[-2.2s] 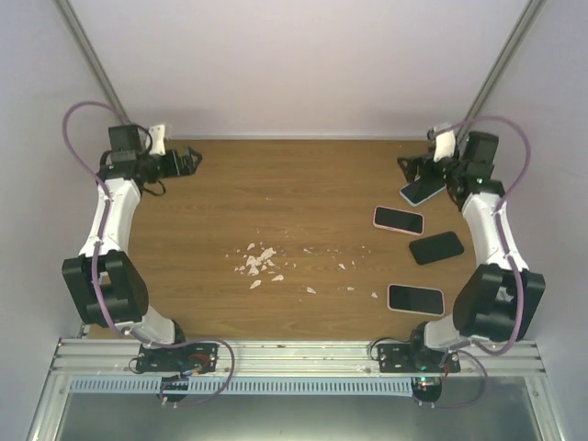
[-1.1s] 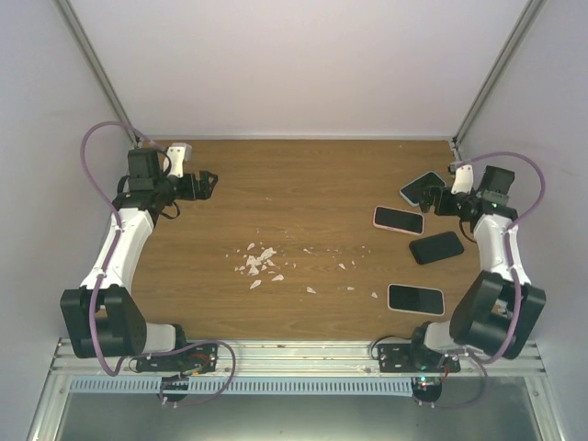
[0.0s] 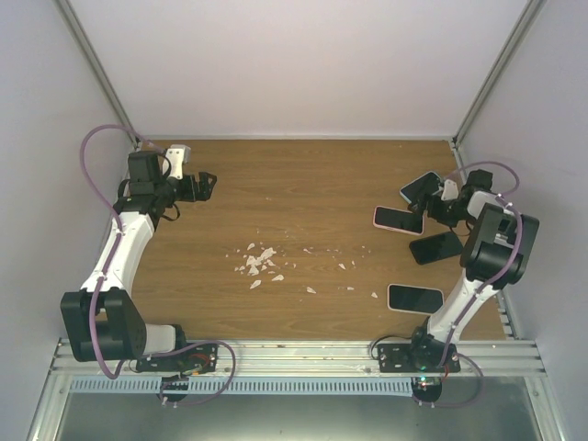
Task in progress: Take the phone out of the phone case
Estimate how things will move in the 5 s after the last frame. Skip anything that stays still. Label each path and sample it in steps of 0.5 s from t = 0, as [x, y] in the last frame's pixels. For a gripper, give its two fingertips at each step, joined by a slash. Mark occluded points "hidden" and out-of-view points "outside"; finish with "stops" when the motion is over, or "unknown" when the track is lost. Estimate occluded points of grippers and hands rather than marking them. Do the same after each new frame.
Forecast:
black smartphone: [399, 220] [395, 220] [386, 224] [382, 227] [381, 228] [381, 228] [380, 226] [373, 222] [364, 223] [363, 228] [364, 229]
pink phone case: [399, 220] [395, 220] [386, 224] [382, 227] [381, 228] [381, 228] [380, 226] [373, 222] [364, 223] [363, 228] [364, 229]
robot's right gripper: [409, 207]/[432, 216] [394, 207]/[416, 212] [371, 211]/[391, 211] [338, 225]/[353, 219] [342, 218]/[360, 209] [372, 232]/[396, 233] [372, 235]/[397, 237] [367, 215]/[391, 216] [333, 217]/[354, 206] [335, 234]/[351, 214] [358, 241]/[368, 217]

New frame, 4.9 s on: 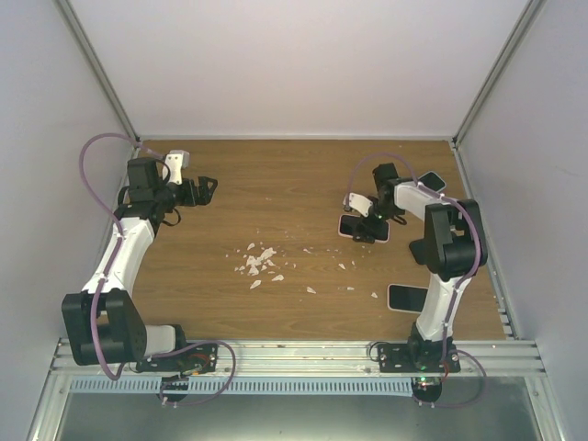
black smartphone: [364, 229] [364, 230] [350, 221] [326, 207] [293, 191] [282, 183] [279, 178] [275, 172] [265, 172] [265, 176] [270, 185]
pink phone case: [364, 229] [364, 230] [350, 221] [326, 207] [293, 191] [282, 183] [279, 178] [275, 172] [265, 172] [265, 176] [270, 185]
robot's left gripper: [187, 181]/[216, 182] [187, 179]/[216, 180] [185, 178]/[214, 179] [196, 177]/[222, 179] [242, 191]/[256, 189] [254, 188]/[264, 185] [261, 181]/[262, 181] [257, 175]/[258, 175] [244, 173]/[246, 174] [245, 177]/[246, 179] [247, 182]/[248, 185]
robot's right gripper: [356, 240]/[366, 217] [371, 246]/[378, 221] [364, 242]/[369, 221] [337, 224]/[344, 202] [298, 206]/[307, 181] [288, 204]/[298, 179] [287, 198]/[298, 173] [276, 190]/[289, 156] [281, 186]/[294, 150] [298, 184]/[310, 148] [303, 207]/[309, 177]

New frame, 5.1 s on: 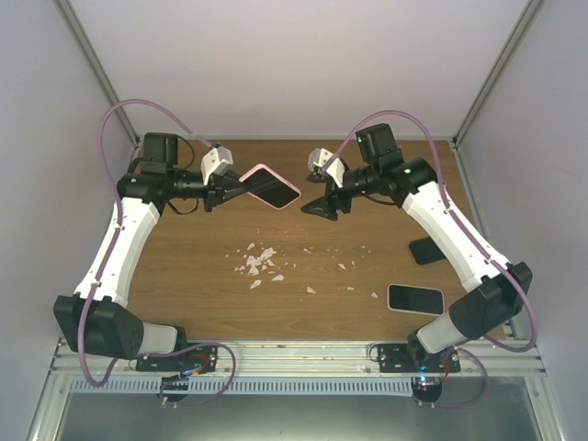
black smartphone: [270, 186] [282, 209] [290, 219] [292, 223] [292, 224] [292, 228] [291, 228] [293, 208] [298, 181] [299, 172] [299, 172]
pink phone case: [270, 186] [282, 209] [290, 219] [292, 223] [292, 224] [292, 228] [291, 228] [293, 208] [298, 181] [299, 172] [299, 172]
robot's left gripper: [249, 184]/[250, 187] [265, 206]/[265, 210] [270, 212]/[270, 216] [271, 216]/[271, 220] [271, 217]/[271, 221] [273, 221]/[272, 224] [273, 221]/[273, 224] [273, 199]/[275, 226] [260, 186]/[265, 211] [267, 196]/[271, 209] [277, 198]/[279, 206]
robot's right gripper: [302, 210]/[308, 181] [294, 219]/[299, 192] [290, 225]/[292, 202] [288, 232]/[288, 215] [288, 233]/[288, 221] [288, 232]/[288, 218] [287, 226]/[287, 222] [290, 209]/[291, 206] [304, 162]/[304, 160] stops

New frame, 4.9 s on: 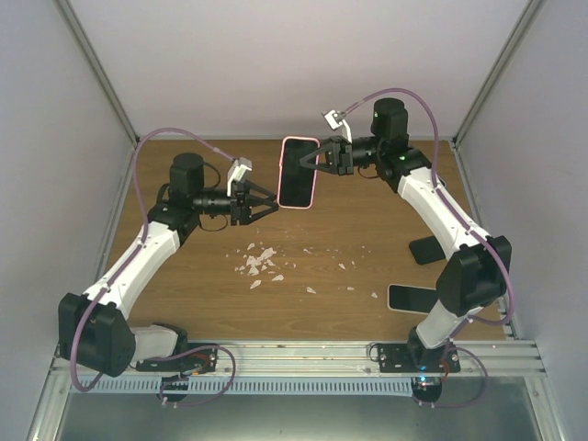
robot's left gripper: [275, 197]/[278, 207] [279, 198]/[280, 202] [280, 200]/[280, 203] [280, 201]/[281, 203] [280, 200]/[280, 202] [279, 198]/[280, 203] [277, 195]/[279, 203] [275, 190]/[278, 198] [272, 185]/[277, 190] [276, 177]/[280, 183] [278, 176]/[279, 182]
robot's right gripper: [301, 162]/[300, 161] [302, 160]/[301, 159] [303, 161]/[302, 160] [303, 161]/[302, 160] [303, 160]/[302, 160] [303, 161]/[302, 160] [304, 162]/[303, 161] [303, 160]/[302, 158] [299, 157]/[298, 156] [294, 158]/[294, 157] [289, 164]/[288, 162]

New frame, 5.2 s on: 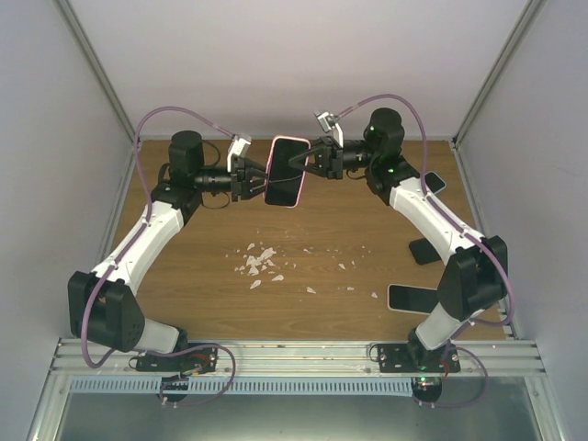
black smartphone: [287, 172] [282, 175] [284, 174] [272, 166] [265, 167] [262, 172] stops
pink phone case: [287, 172] [282, 175] [284, 174] [272, 166] [265, 168] [261, 173] [260, 173] [259, 174] [259, 174] [258, 180] [253, 182]
robot's left gripper: [278, 175]/[279, 180] [276, 183]/[276, 183] [275, 182]/[276, 182] [267, 174]/[267, 174] [261, 179]/[262, 178] [259, 182]/[259, 180] [258, 182]/[258, 180] [256, 180]/[257, 178] [258, 180]/[258, 178] [258, 182]/[259, 180] [257, 187]/[258, 185]
robot's right gripper: [288, 165]/[287, 163] [284, 167]/[283, 166] [284, 172]/[283, 169] [301, 162]/[308, 151] [280, 176]/[296, 150] [261, 194]/[273, 166] [258, 193]/[268, 168] [259, 186]/[264, 172] [259, 184]/[263, 170] [261, 179]/[262, 176] [263, 177]/[264, 175]

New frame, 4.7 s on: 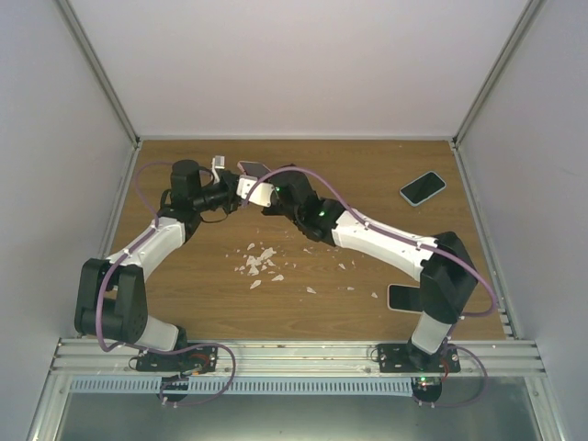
black smartphone: [262, 179] [264, 170] [272, 163] [284, 160] [296, 157] [296, 157] [296, 157] [297, 154] [295, 171] [295, 179] [287, 176]
pink phone case: [258, 183] [250, 182] [248, 186] [264, 203] [277, 219] [275, 224] stops
robot's left gripper: [258, 184]/[258, 182] [256, 189]/[256, 187] [243, 191]/[244, 190] [266, 216]/[267, 215] [272, 227]/[274, 227] [270, 232]/[271, 231] [259, 233]/[273, 226] [246, 217]/[264, 209] [231, 193]/[247, 184] [243, 191]/[250, 178] [259, 183]/[263, 171]
robot's right gripper: [262, 179]/[262, 177] [264, 174]/[265, 172] [272, 159]/[273, 156] [297, 150]/[298, 148] [297, 153]/[298, 150] [297, 153]/[298, 150] [297, 153]/[298, 150] [298, 149]/[299, 146] [285, 161]/[286, 159] [289, 180]/[290, 177] [279, 184]/[279, 182]

